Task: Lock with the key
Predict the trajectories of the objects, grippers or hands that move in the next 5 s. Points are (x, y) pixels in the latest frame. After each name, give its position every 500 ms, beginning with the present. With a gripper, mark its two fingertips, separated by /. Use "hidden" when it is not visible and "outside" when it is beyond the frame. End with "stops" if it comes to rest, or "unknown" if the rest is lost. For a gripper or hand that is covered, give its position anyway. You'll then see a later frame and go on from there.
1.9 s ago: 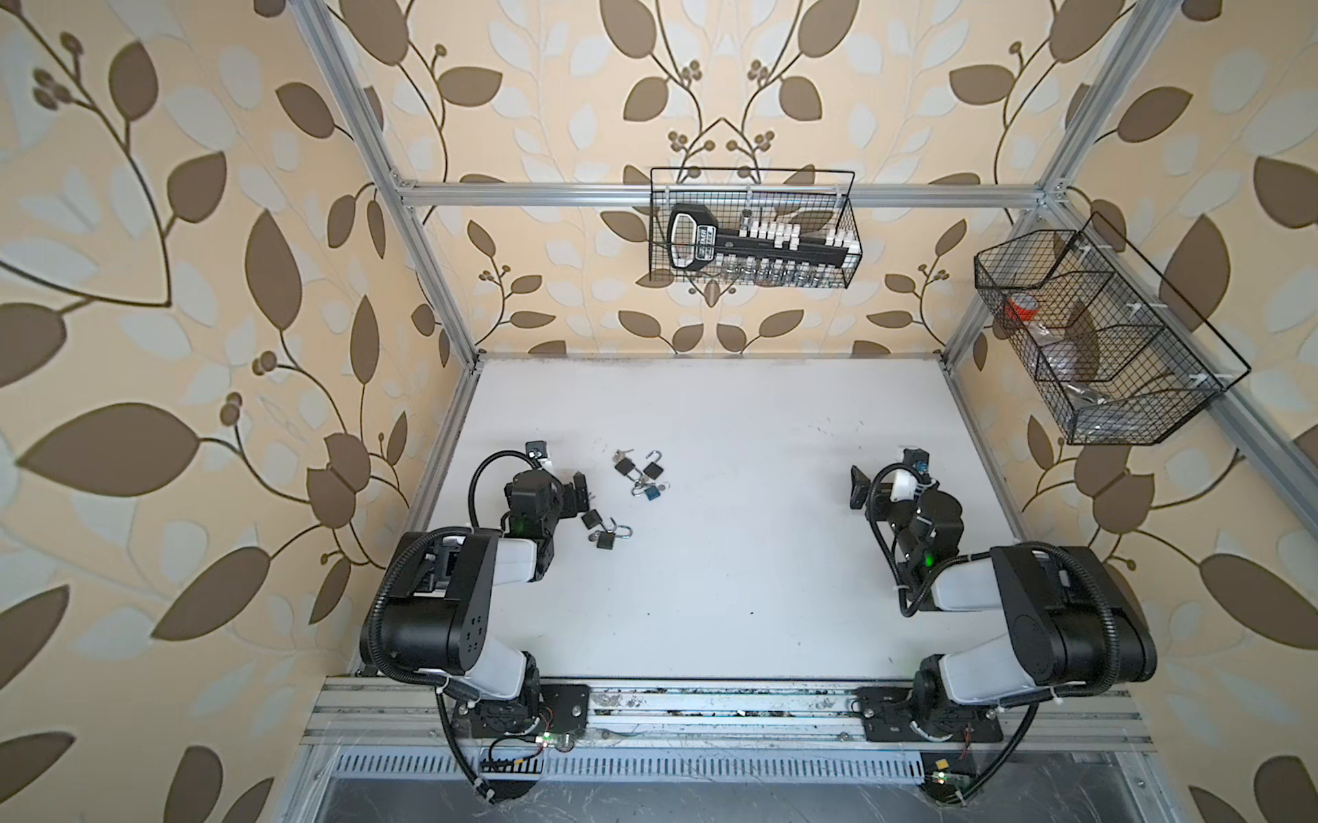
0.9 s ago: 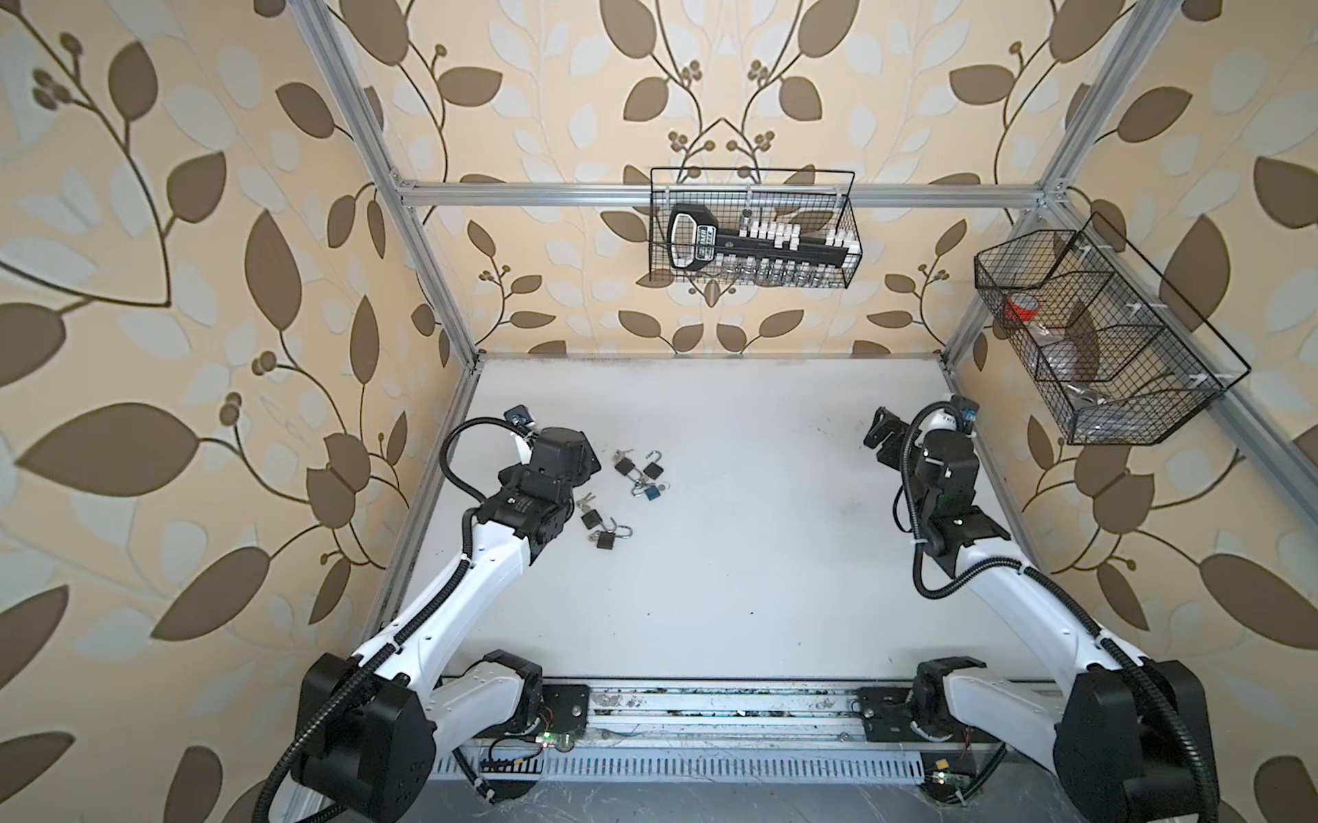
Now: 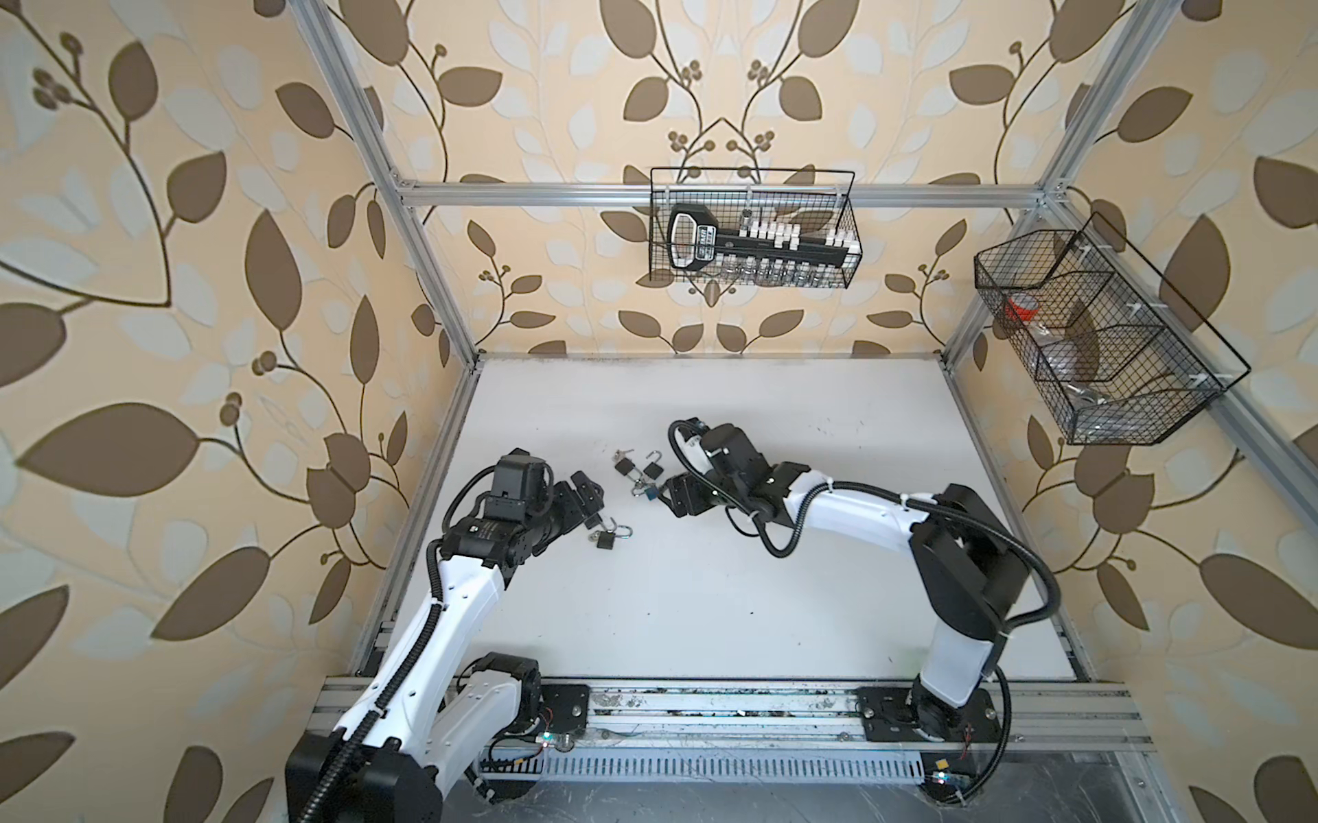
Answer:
left gripper: (585, 477)/(603, 498) (556, 474)/(583, 490) (554, 473)/(583, 488) (554, 473)/(583, 488) (594, 485)/(619, 503) (633, 497)/(656, 518) (673, 502)/(694, 525) (620, 481)/(645, 496) (618, 483)/(645, 497) (618, 485)/(646, 499) (609, 481)/(634, 498)
right gripper: (665, 506)/(661, 488) (640, 489)/(628, 469) (637, 493)/(620, 469) (647, 504)/(636, 486) (677, 527)/(667, 511) (707, 550)/(698, 536) (727, 578)/(719, 566) stops

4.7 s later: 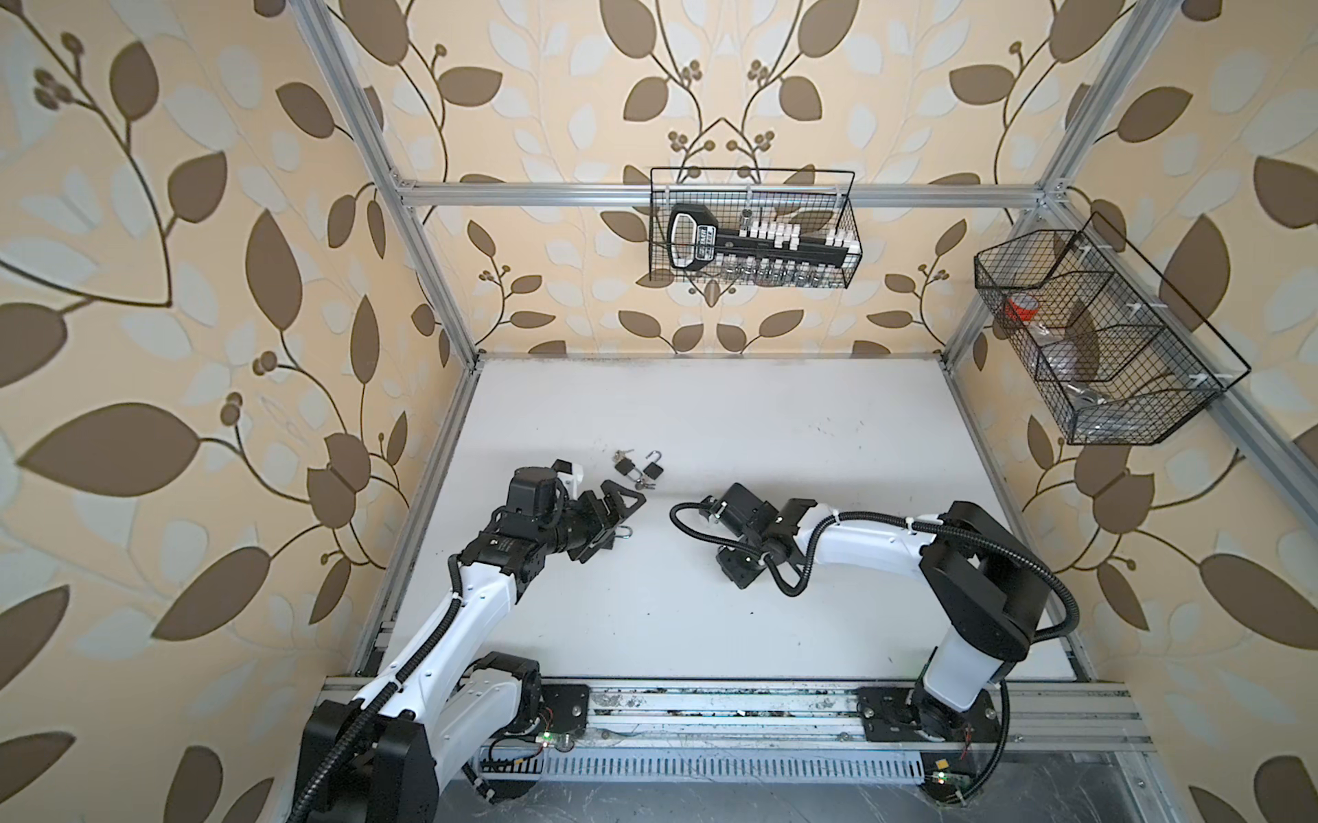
small silver key: hidden hidden hidden hidden hidden hidden (742, 532) (747, 527) (751, 521) (752, 518) (754, 501)
left gripper: (618, 486)/(647, 500) (603, 477)/(626, 496) (593, 477)/(614, 494) (610, 462)/(631, 473) (639, 446)/(662, 455) (691, 447)/(712, 467) (722, 468)/(734, 484) (729, 474)/(737, 488) (736, 481)/(741, 491) (738, 478)/(740, 486) (733, 458)/(735, 466)
right gripper: (731, 576)/(719, 558) (727, 570)/(719, 558) (729, 561)/(722, 551) (731, 530)/(730, 521) (733, 501)/(737, 492) (733, 508)/(734, 497) (732, 524)/(730, 509) (738, 518)/(735, 504) (745, 513)/(741, 499) (749, 511)/(746, 492) (767, 496)/(769, 467)

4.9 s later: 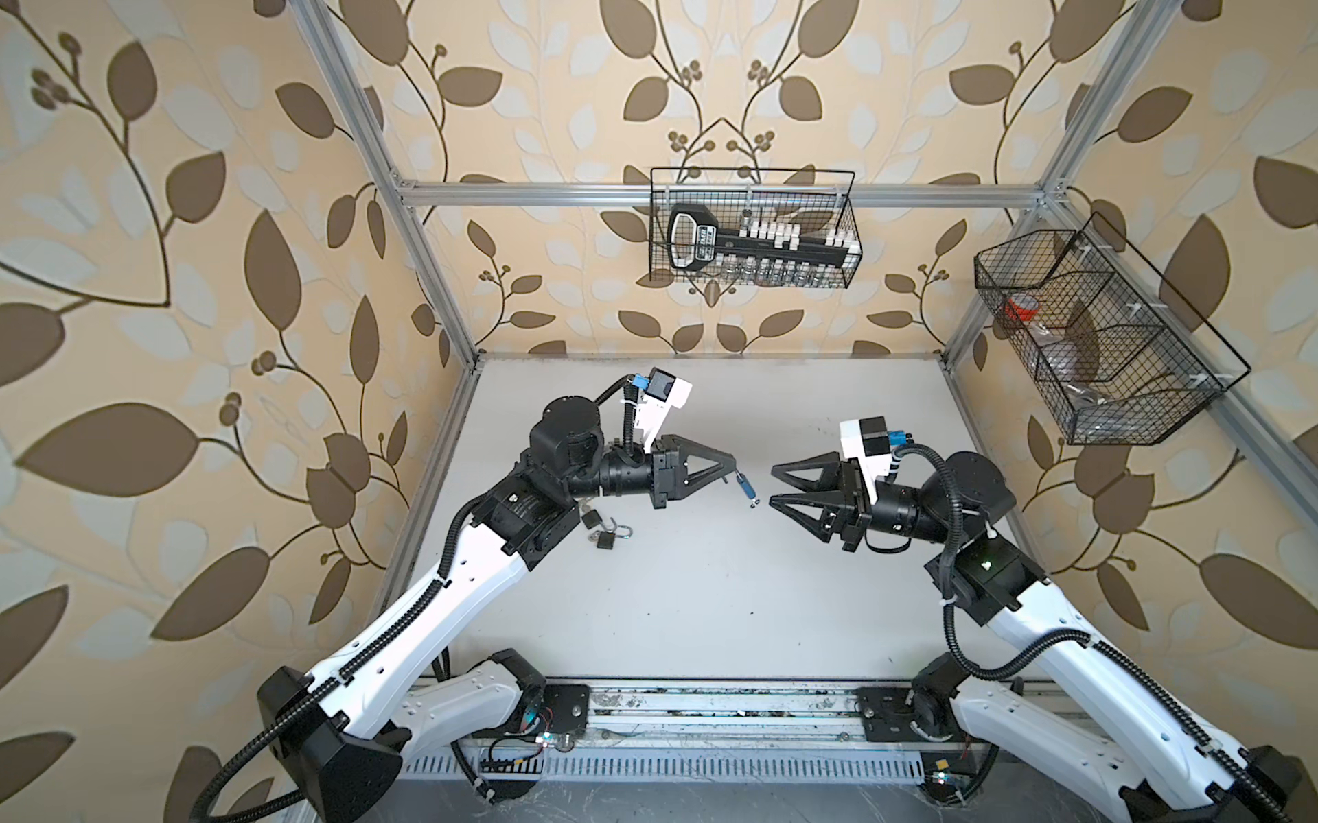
blue padlock: (743, 484) (743, 477) (739, 475) (739, 473) (735, 469) (733, 467) (729, 467) (723, 467) stops
right gripper: (768, 502)/(770, 471) (762, 473)/(766, 449) (745, 486)/(748, 461) (735, 494)/(743, 461) (729, 481)/(739, 457) (733, 479)/(741, 460) (730, 478)/(738, 467) stops

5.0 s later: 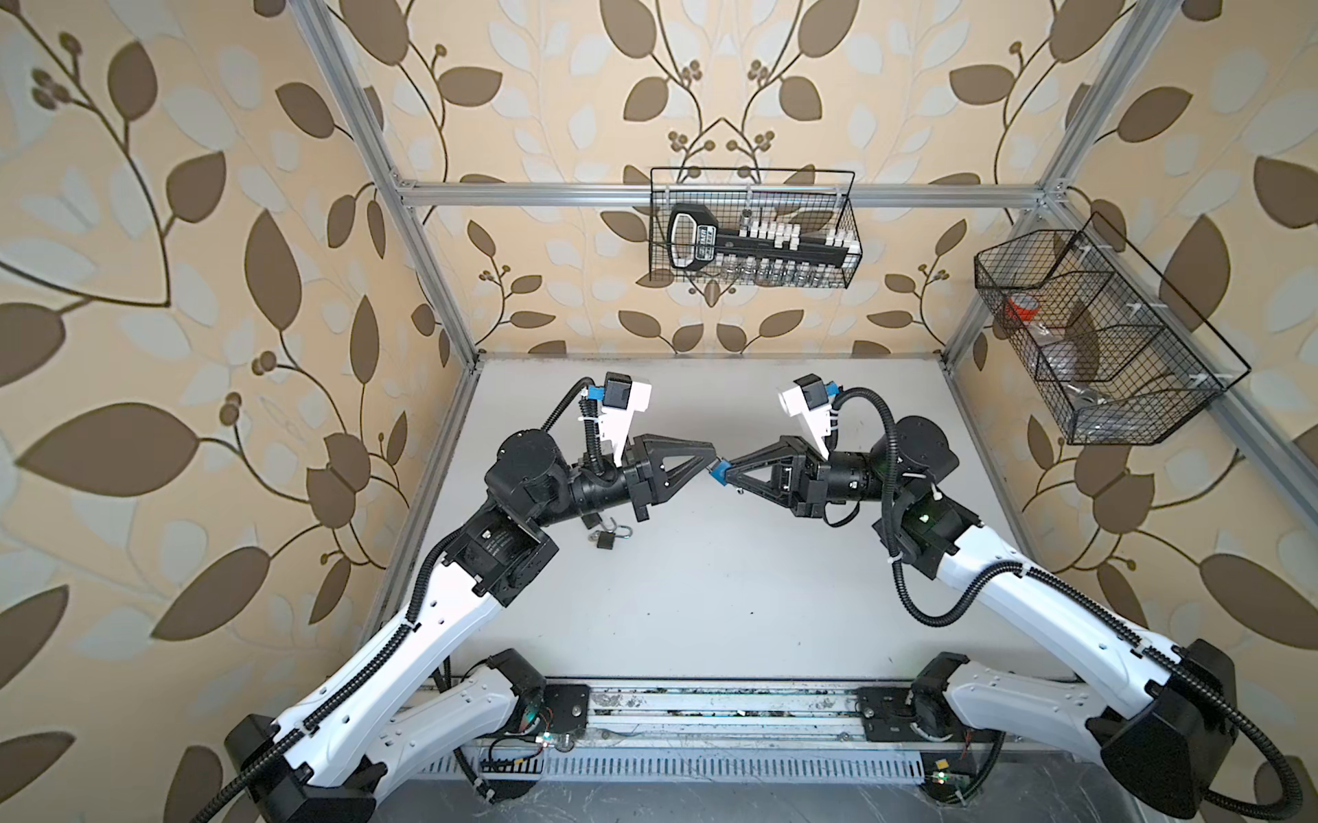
blue padlock: (719, 469) (720, 457) (722, 455) (735, 475) (731, 481) (694, 459) stops
small silver key: (737, 488) (739, 476) (741, 474) (751, 497) (743, 498) (706, 473) (705, 471) (707, 470) (710, 470) (718, 482) (740, 493)
left gripper: (713, 446)/(715, 455) (714, 436)/(718, 444) (716, 435)/(720, 443) (732, 455)/(735, 463) (727, 459)/(731, 467) (690, 442)/(692, 449) (688, 438)/(690, 444) (690, 437)/(692, 444) stops
right gripper: (725, 477)/(729, 467) (726, 467)/(729, 455) (728, 465)/(730, 453) (740, 487)/(743, 475) (756, 492)/(758, 463) (723, 494)/(737, 473) (703, 484)/(718, 464) (697, 477)/(707, 462) (705, 476)/(711, 470) (717, 488)/(722, 482) (741, 498)/(745, 492)

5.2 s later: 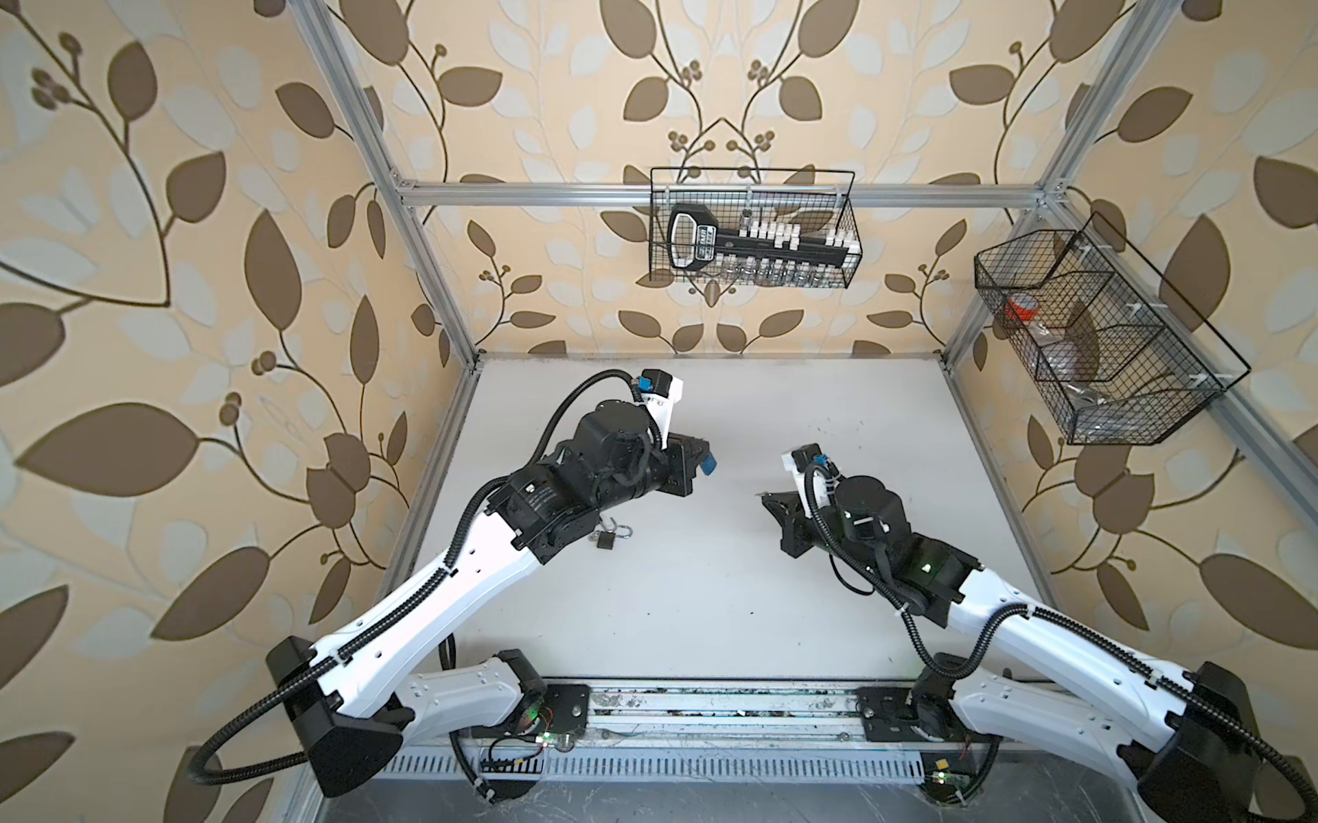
blue padlock: (706, 461) hidden (682, 498) (679, 497) (687, 497) (693, 496) (698, 496) (696, 494) (693, 493) (706, 487) (735, 499)
small silver key: (760, 496) hidden hidden hidden hidden hidden hidden hidden hidden (799, 556) (799, 556)
left gripper: (704, 442)/(706, 451) (704, 470)/(704, 478) (686, 481)/(686, 490) (680, 481)/(680, 490) (687, 483)/(687, 491) (693, 481)/(693, 490) (698, 481)/(698, 489) (695, 478)/(696, 486) (692, 475)/(693, 483) (705, 470)/(708, 477) (735, 481)/(737, 488)
right gripper: (760, 500)/(764, 494) (787, 507)/(790, 501) (801, 502)/(803, 496) (791, 488)/(793, 481) (794, 498)/(796, 492) (800, 518)/(802, 512) (807, 535)/(809, 526) (800, 535)/(807, 523) (793, 535)/(804, 519) (767, 524)/(789, 504) (745, 510)/(765, 482)

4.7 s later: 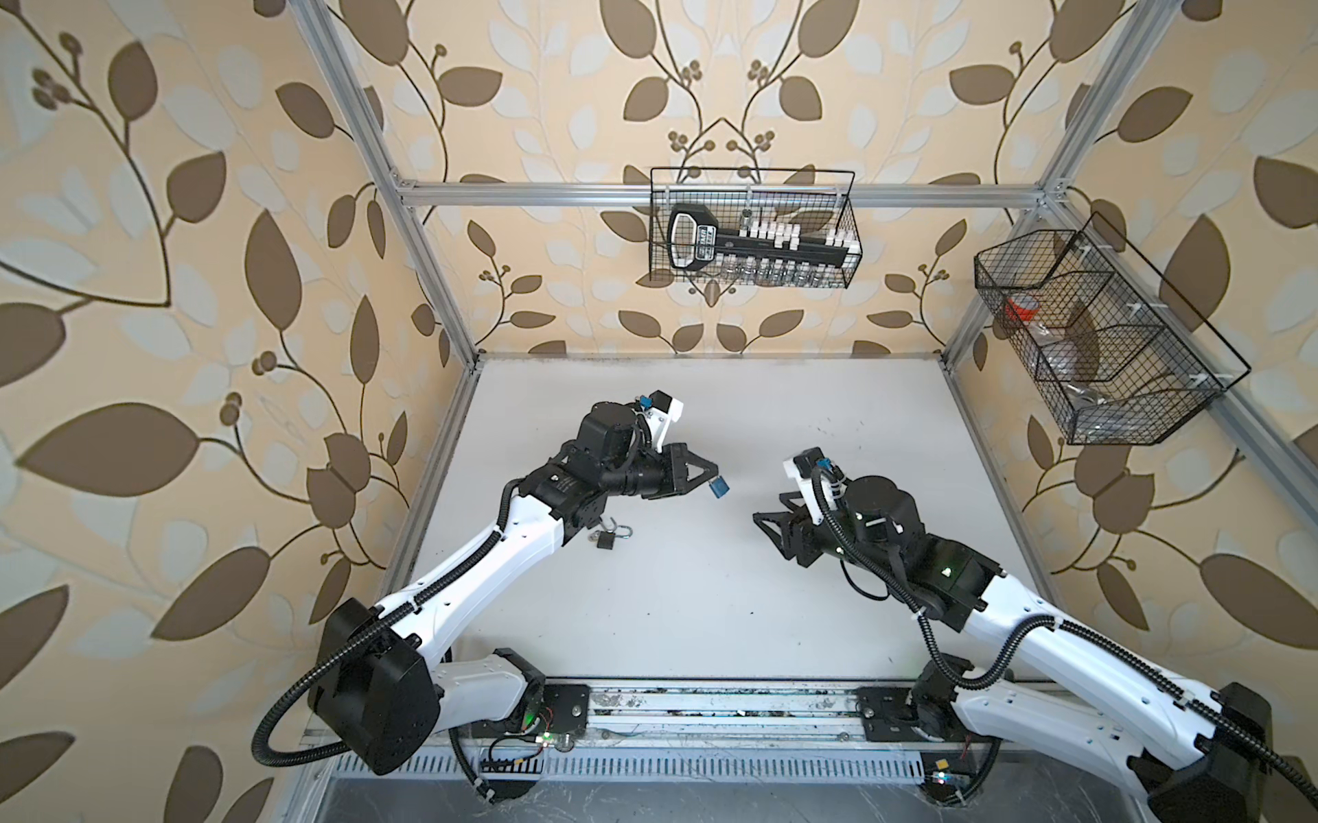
blue padlock: (717, 484) (743, 506) (743, 505) (743, 504) (756, 496) (783, 490) hidden hidden hidden hidden (793, 502)
left gripper: (717, 467)/(719, 473) (743, 488)/(745, 496) (743, 488)/(745, 494) (742, 486)/(744, 494) (718, 461)/(734, 476) (676, 450)/(699, 467) (653, 450)/(676, 466) (647, 449)/(669, 465) (647, 451)/(669, 465) (626, 444)/(650, 459) (601, 438)/(626, 453)
right gripper: (752, 516)/(778, 496) (741, 506)/(758, 475) (734, 511)/(752, 490) (732, 512)/(747, 498) (747, 504)/(758, 493) (776, 499)/(782, 487) (788, 502)/(793, 491) (787, 498)/(793, 488) (787, 502)/(795, 492) (780, 497)/(775, 478) (768, 492)/(748, 467)

